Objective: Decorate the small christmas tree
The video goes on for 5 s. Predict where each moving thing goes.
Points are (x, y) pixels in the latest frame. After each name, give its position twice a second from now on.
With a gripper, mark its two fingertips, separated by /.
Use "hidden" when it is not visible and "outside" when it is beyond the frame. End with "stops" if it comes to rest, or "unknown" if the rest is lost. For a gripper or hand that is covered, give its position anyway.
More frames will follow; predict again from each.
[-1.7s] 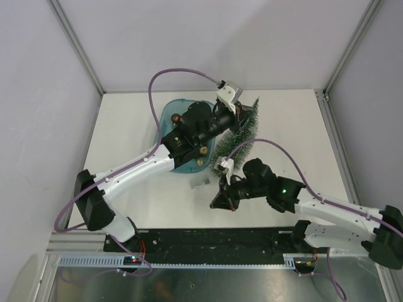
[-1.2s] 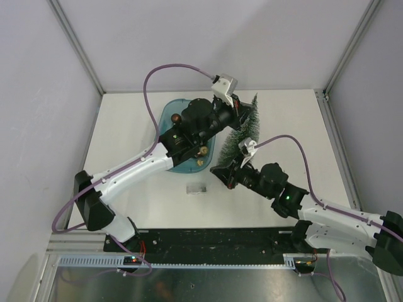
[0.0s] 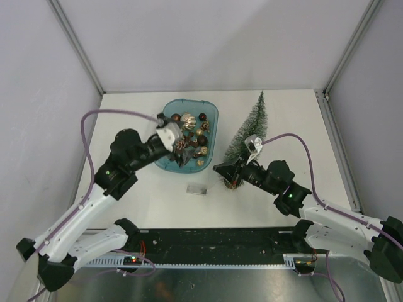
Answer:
small green christmas tree: (244, 145) (244, 145) (244, 145) (244, 145) (244, 145) (243, 146) (242, 147) (242, 147) (251, 149) (259, 152) (260, 152)
clear battery box of wire lights: (196, 189) (196, 189) (196, 189) (196, 189) (196, 189) (196, 189) (196, 189) (197, 188) (201, 186) (206, 184) (208, 183)
robot's left gripper: (187, 124)/(201, 147) (198, 144)/(201, 168) (204, 153)/(204, 153) (188, 139)/(188, 139) (202, 127)/(202, 127) (223, 124)/(223, 124) (241, 122)/(241, 122) (257, 124)/(257, 125) (259, 130)/(260, 131) (256, 120)/(262, 140) (241, 116)/(249, 135)
robot's right gripper: (214, 166)/(214, 166) (214, 166)/(214, 166) (212, 167)/(213, 167) (227, 177)/(236, 163) (271, 133)/(290, 132) (276, 116)/(291, 124) (249, 121)/(263, 122) (256, 129)/(270, 132) (271, 131)/(281, 136) (267, 131)/(275, 136) (271, 131)/(279, 137)

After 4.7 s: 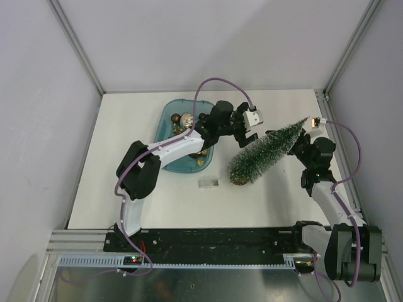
clear battery box of wire lights: (208, 183) (208, 183) (208, 183) (208, 183) (208, 183) (208, 183) (208, 183) (208, 183) (210, 181) (217, 176) (217, 176)
robot's left gripper: (251, 118)/(258, 138) (228, 108)/(239, 127) (203, 92)/(218, 109) (193, 94)/(209, 111) (193, 96)/(209, 114) (193, 97)/(210, 114) (199, 97)/(216, 114) (228, 106)/(238, 131) (256, 109)/(264, 132) (259, 120)/(265, 141) (260, 124)/(268, 144)
robot's right gripper: (268, 131)/(276, 136) (275, 132)/(285, 138) (285, 141)/(293, 151) (284, 145)/(287, 155) (278, 143)/(279, 149) (284, 145)/(284, 145) (287, 151)/(287, 151) (273, 160)/(273, 160) (280, 162)/(280, 162) (279, 163)/(279, 163) (263, 160)/(264, 160)

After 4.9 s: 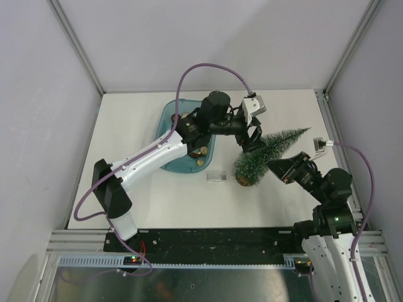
robot's left gripper: (261, 125)/(268, 144) (249, 114)/(261, 133) (225, 104)/(240, 121) (180, 106)/(198, 119) (166, 138)/(181, 150) (164, 141)/(179, 151) (173, 134)/(185, 142) (179, 136)/(190, 145) (188, 128)/(201, 139) (199, 135)/(210, 143) (202, 139)/(208, 143)
robot's right gripper: (265, 160)/(265, 160) (255, 156)/(265, 157) (274, 150)/(288, 150) (287, 147)/(303, 149) (295, 140)/(314, 145) (305, 137)/(328, 142) (310, 145)/(333, 149) (303, 142)/(327, 147) (299, 138)/(323, 143) (298, 139)/(322, 143) (301, 140)/(325, 145)

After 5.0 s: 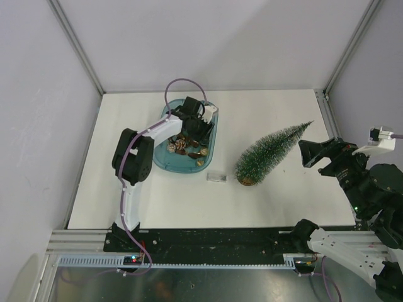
dark brown ball ornament: (203, 140) (201, 122) (211, 125) (234, 136) (256, 141) (261, 138) (263, 137) (259, 135) (260, 139) (259, 142) (259, 143)
robot's left gripper: (202, 139)/(208, 143) (199, 127)/(206, 132) (204, 118)/(208, 129) (243, 131)/(245, 145) (255, 135)/(256, 148) (259, 132)/(260, 146) (261, 131)/(262, 144) (258, 127)/(260, 140) (257, 134)/(259, 147) (255, 139)/(257, 152) (255, 139)/(257, 151)
robot's right gripper: (301, 140)/(325, 145) (303, 140)/(327, 145) (314, 140)/(338, 146) (324, 147)/(348, 155) (308, 159)/(332, 166) (300, 158)/(324, 165) (298, 155)/(322, 162) (295, 154)/(319, 160) stops

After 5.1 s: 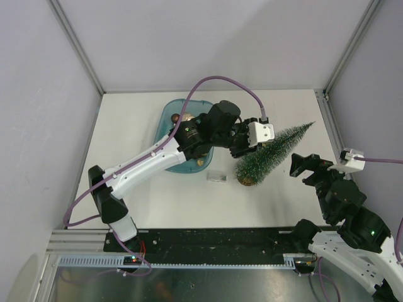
dark brown ball ornament: (259, 143) (205, 195) (124, 213) (74, 184) (75, 178) stops
gold ball ornament: hidden hidden hidden (199, 132) (199, 132) hidden hidden hidden (226, 131) (243, 155) (247, 168)
robot's left gripper: (255, 139)/(257, 152) (251, 135)/(255, 161) (218, 131)/(227, 152) (185, 119)/(198, 130) (192, 131)/(201, 138) (197, 128)/(206, 136) (200, 133)/(204, 136) (196, 114)/(201, 118) (229, 130)/(232, 137) (245, 149)/(245, 158) (246, 169)/(243, 178)

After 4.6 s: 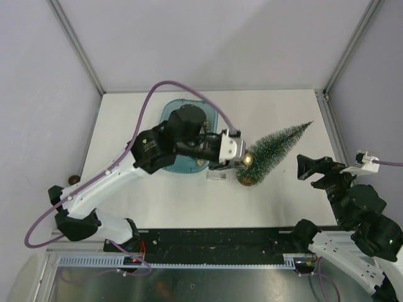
gold ball ornament: (247, 160) (247, 171) (250, 174) (255, 172) (257, 174) (261, 174) (267, 173) (251, 221) (263, 288) hidden hidden
robot's left gripper: (247, 154)/(246, 164) (246, 173)/(243, 182) (255, 169)/(252, 178) (257, 169)/(255, 177) (258, 174)/(256, 182) (259, 174)/(257, 183) (245, 160)/(243, 189) (254, 168)/(251, 192) (240, 179)/(237, 195) (217, 146)/(222, 168) (192, 120)/(207, 134)
robot's right gripper: (300, 155)/(323, 160) (301, 155)/(324, 160) (266, 165)/(284, 152) (253, 185)/(261, 160) (245, 184)/(251, 163) (248, 179)/(250, 168) (258, 176)/(262, 167) (255, 176)/(258, 164) (262, 173)/(265, 162) (255, 159)/(264, 157) (268, 158)/(279, 156)

